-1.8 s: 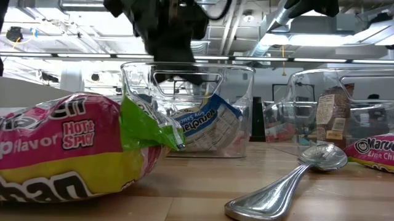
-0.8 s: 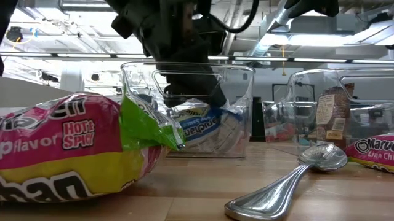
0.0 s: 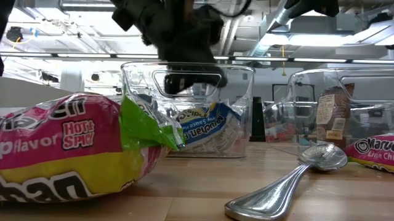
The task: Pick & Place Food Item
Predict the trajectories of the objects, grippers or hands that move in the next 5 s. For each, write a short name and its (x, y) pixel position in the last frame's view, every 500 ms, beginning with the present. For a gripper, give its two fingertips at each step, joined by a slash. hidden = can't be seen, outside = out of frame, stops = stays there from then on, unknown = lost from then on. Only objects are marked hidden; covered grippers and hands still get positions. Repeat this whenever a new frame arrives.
robot's left gripper: (225, 82)/(225, 82) (217, 6)/(217, 6) (159, 3)/(159, 3) (117, 35)/(117, 35) (103, 43)/(103, 43) (99, 51)/(99, 51) (94, 68)/(94, 68) (100, 68)/(100, 68) (100, 69)/(101, 68) (96, 72)/(107, 65) (95, 76)/(110, 70)
robot's right gripper: (287, 10)/(290, 18) (288, 12)/(292, 19) (288, 12)/(292, 19) (285, 17)/(290, 24) (309, 36)/(317, 41) stops

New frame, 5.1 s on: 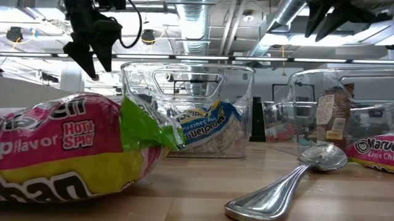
glass spice jar with gold lid: hidden hidden hidden hidden hidden hidden hidden (102, 87) (118, 59) (146, 25) (171, 31)
robot's left gripper: (95, 79)/(110, 73) (92, 89)/(106, 85) (85, 108)/(100, 105) (79, 117)/(93, 115) (84, 117)/(96, 115) (84, 117)/(96, 115) (84, 117)/(96, 115) (90, 109)/(102, 105) (114, 63)/(126, 50) (141, 35)/(149, 10) (167, 41)/(176, 14)
robot's right gripper: (307, 38)/(316, 42) (307, 38)/(316, 42) (307, 38)/(316, 42) (307, 38)/(316, 42) (307, 38)/(316, 42) (307, 38)/(316, 42) (307, 38)/(316, 42) (307, 38)/(316, 42) (307, 38)/(315, 42) (307, 38)/(315, 42) (278, 11)/(283, 19)

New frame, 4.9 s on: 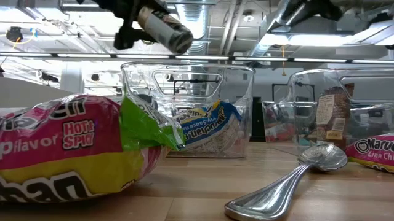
glass spice jar with gold lid: (165, 29) (195, 35) (197, 37) (198, 38) (197, 39) (198, 37) (201, 30) (202, 28) (202, 27) (203, 26) (206, 24)
robot's left gripper: (161, 40)/(170, 14) (188, 46)/(198, 20) (190, 50)/(200, 24) (191, 49)/(201, 23) (190, 50)/(200, 24) (191, 49)/(201, 22) (195, 41)/(203, 13) (195, 40)/(204, 12) (195, 39)/(204, 11) (195, 40)/(204, 11) (197, 37)/(204, 5)
robot's right gripper: (284, 20)/(290, 27) (261, 9)/(265, 17) outside/(244, 5) (232, 10)/(235, 15) (226, 6)/(230, 12) outside/(226, 12) (204, 17)/(215, 29) (202, 24)/(212, 36) (202, 24)/(211, 36) (202, 24)/(211, 36) (207, 20)/(216, 32)

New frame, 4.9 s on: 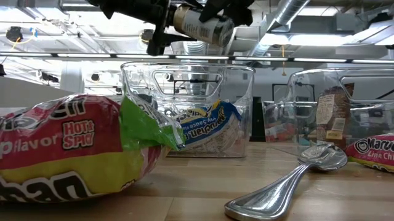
glass spice jar with gold lid: (203, 26) (215, 19) (228, 9) (238, 1) (237, 17) (219, 9) (215, 5) (213, 3) (212, 2) stops
robot's left gripper: (196, 39)/(204, 9) (196, 35)/outside (190, 25)/outside (184, 8)/outside (181, 32)/outside (179, 35)/(178, 5) (179, 33)/(177, 0) (179, 33)/outside (182, 28)/outside (193, 19)/outside (200, 14)/outside
robot's right gripper: (205, 21)/(214, 34) (214, 14)/(223, 28) (229, 2)/(237, 18) outside/(246, 10) (235, 11)/(247, 25) (215, 4)/(227, 22) outside/(220, 11) outside/(220, 11) outside/(217, 6) outside outside

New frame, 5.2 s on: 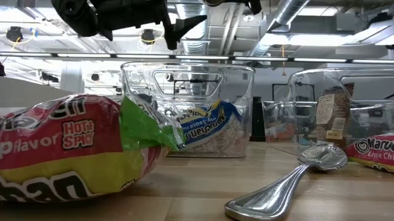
robot's left gripper: (206, 14)/outside (209, 11)/outside (212, 8)/outside (213, 9)/outside (212, 7)/outside (212, 6)/outside (215, 10)/outside (219, 13)/outside (218, 6)/outside stops

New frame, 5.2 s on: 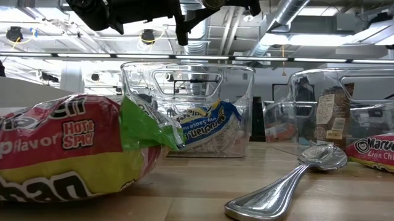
glass spice jar with gold lid: (211, 0) (212, 0) (211, 7) (209, 15) (208, 14) (207, 13) (208, 11) (208, 10) (208, 9) (209, 8) (211, 7)
robot's left gripper: (218, 5)/outside (218, 9)/outside (219, 17)/outside (216, 32)/(211, 0) (216, 29)/outside (215, 28)/outside (217, 24)/outside (217, 24)/outside (217, 25)/outside (218, 26)/outside (214, 28)/outside
robot's right gripper: outside/(213, 4) outside/(224, 1) outside outside/(258, 0) outside outside/(231, 0) outside/(222, 1) outside/(214, 4) outside/(214, 2) outside/(214, 1) outside/(220, 5)

